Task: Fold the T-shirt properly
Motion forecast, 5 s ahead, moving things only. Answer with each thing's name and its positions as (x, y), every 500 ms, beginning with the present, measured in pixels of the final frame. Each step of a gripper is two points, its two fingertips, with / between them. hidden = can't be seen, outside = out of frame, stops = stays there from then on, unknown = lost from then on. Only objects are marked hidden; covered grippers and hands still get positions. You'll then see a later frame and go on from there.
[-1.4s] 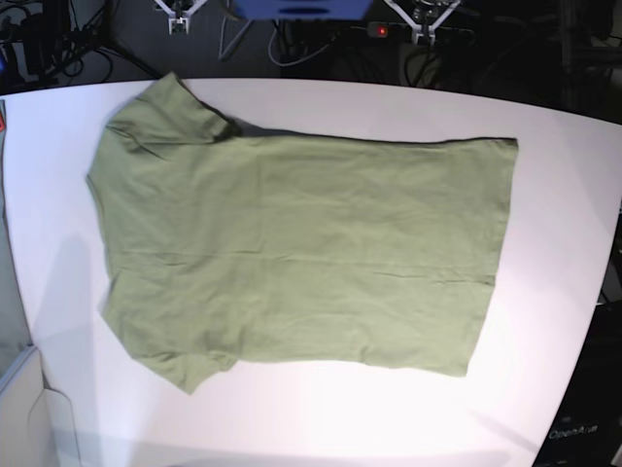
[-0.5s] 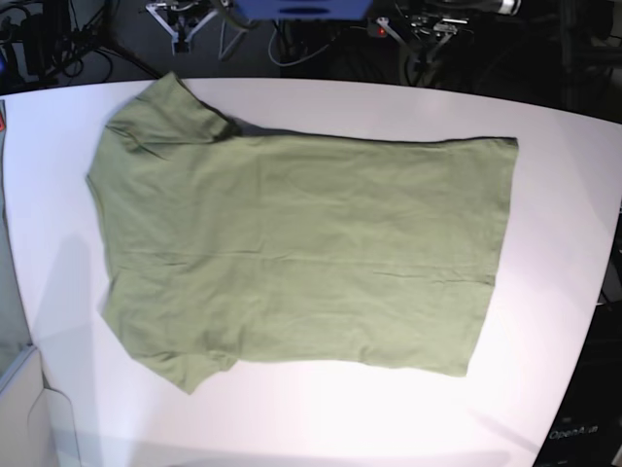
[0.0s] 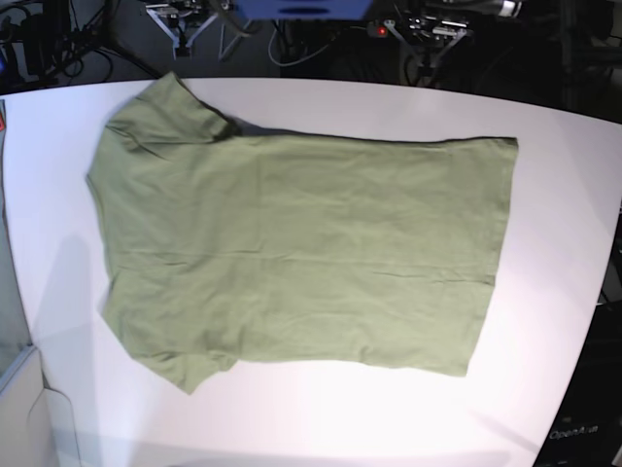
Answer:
robot's left gripper: (414, 44)/(413, 44) (408, 45)/(407, 45) (451, 96)/(451, 96) (494, 154)/(493, 154) (468, 115)/(467, 116) (450, 54)/(450, 54) (464, 39)/(463, 39) (466, 55)/(465, 55) (468, 47)/(467, 47) (476, 23)/(475, 23) (491, 28)/(490, 28)
robot's right gripper: (195, 25)/(193, 25) (192, 36)/(190, 36) (185, 12)/(184, 12) outside outside outside outside outside stops

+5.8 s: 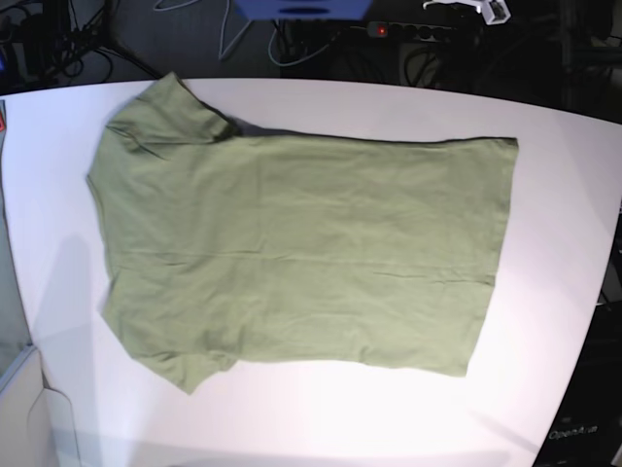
robot's left gripper: (467, 54)/(467, 54) (441, 151)/(440, 151) (448, 137)/(447, 137) (450, 68)/(450, 68) outside outside (468, 57)/(468, 57) (506, 108)/(506, 108) (504, 133)/(504, 133) (523, 136)/(523, 136) (541, 136)/(541, 136)
robot's right gripper: outside outside outside outside outside outside outside outside outside (102, 10)/(100, 9) (94, 51)/(93, 51)

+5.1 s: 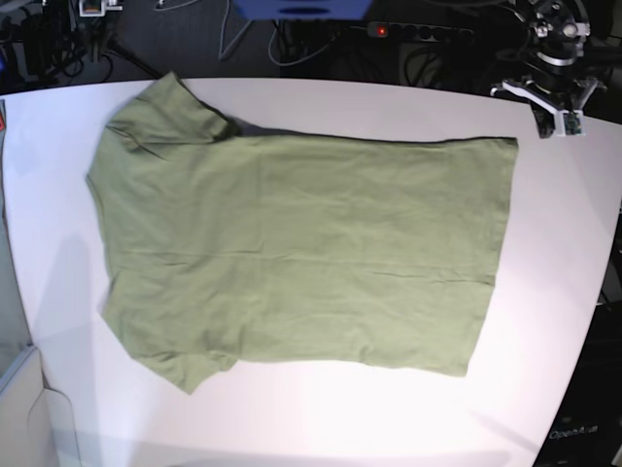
robot's left gripper: (541, 136)/(541, 136) (534, 140)/(534, 140) (522, 144)/(522, 144) (524, 145)/(524, 145) (525, 152)/(524, 152) stops
robot's right gripper: (92, 62)/(90, 62) (94, 99)/(93, 99) (104, 122)/(102, 122) (139, 138)/(137, 138) (162, 131)/(122, 133) (160, 128)/(111, 125) (139, 147)/(91, 139) (143, 135)/(100, 125) (143, 132)/(121, 128) (131, 135)/(130, 135) (143, 136)/(114, 129)

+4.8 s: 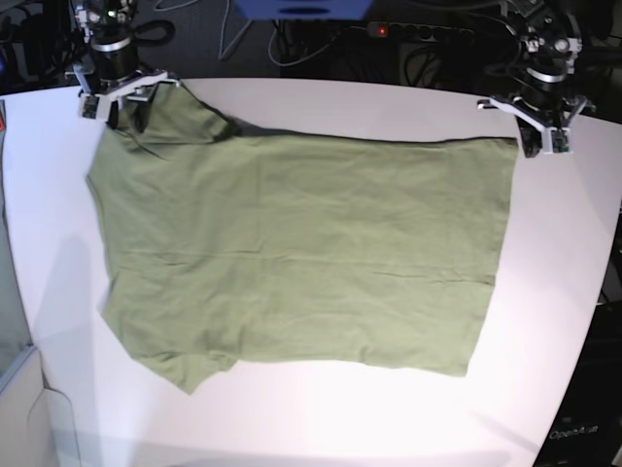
robot's left gripper: (527, 155)/(526, 155) (527, 155)/(526, 155) (527, 154)/(526, 154) (527, 154)/(526, 154) (527, 154)/(526, 154) (558, 159)/(545, 159) (568, 145)/(555, 146) (540, 161)/(527, 160) (542, 161)/(530, 160) (526, 162)/(514, 160) (525, 161)/(513, 160)
robot's right gripper: (140, 134)/(117, 130) (135, 138)/(102, 128) (124, 132)/(93, 121) (145, 141)/(113, 131) (133, 136)/(131, 136) (134, 141)/(132, 141) stops

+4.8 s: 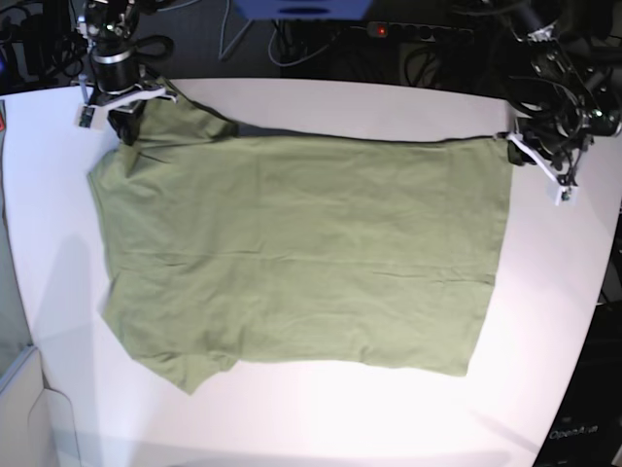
green T-shirt: (293, 244) (293, 244) (293, 244) (293, 244) (293, 244) (293, 244) (293, 244) (294, 244) (295, 244) (297, 254) (298, 266)
robot's left gripper: (525, 159)/(513, 158) (524, 162)/(513, 161) (545, 174)/(533, 172) (576, 165)/(536, 166) (529, 159)/(500, 159) (523, 163)/(496, 165) (506, 169)/(478, 168) (485, 165)/(483, 165) (495, 168)/(494, 168) (506, 191)/(505, 191) (521, 209)/(519, 209)
robot's right gripper: (132, 142)/(130, 142) (132, 142)/(130, 142) (131, 143)/(129, 142) (130, 143)/(128, 142) (130, 143)/(128, 142) (130, 143)/(128, 142) (130, 142)/(128, 142) (130, 143)/(128, 142) (126, 150)/(125, 150) (118, 185)/(117, 185) (121, 208)/(120, 207)

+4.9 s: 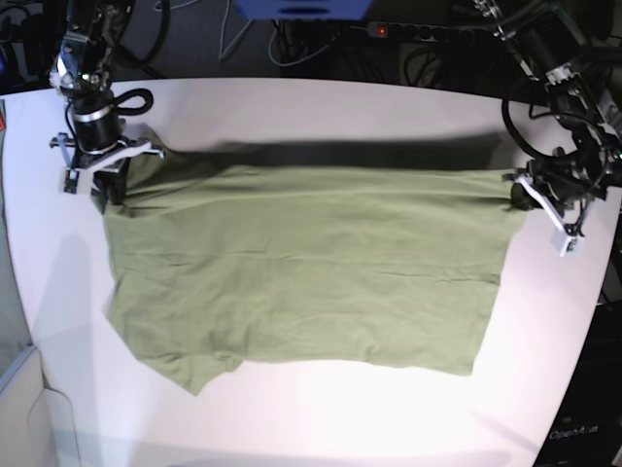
green T-shirt: (298, 264) (296, 273) (296, 282) (295, 290) (295, 297) (296, 300) (297, 305) stops
robot's left gripper: (520, 203)/(518, 203) (502, 243)/(500, 243) (515, 264)/(513, 264) (519, 276)/(516, 275) (500, 287)/(498, 287) (490, 298)/(487, 298) (491, 325)/(489, 324) (482, 319)/(480, 319) (491, 315)/(489, 315) (491, 314)/(489, 314) (513, 316)/(481, 315)
robot's right gripper: (120, 202)/(119, 202) (119, 226)/(118, 226) (119, 246)/(118, 246) (117, 271)/(115, 270) (122, 276)/(120, 276) (132, 298)/(130, 298) (126, 315)/(124, 315) (130, 312)/(129, 311) (160, 320)/(159, 320) (156, 319)/(140, 319) (159, 312)/(127, 313)

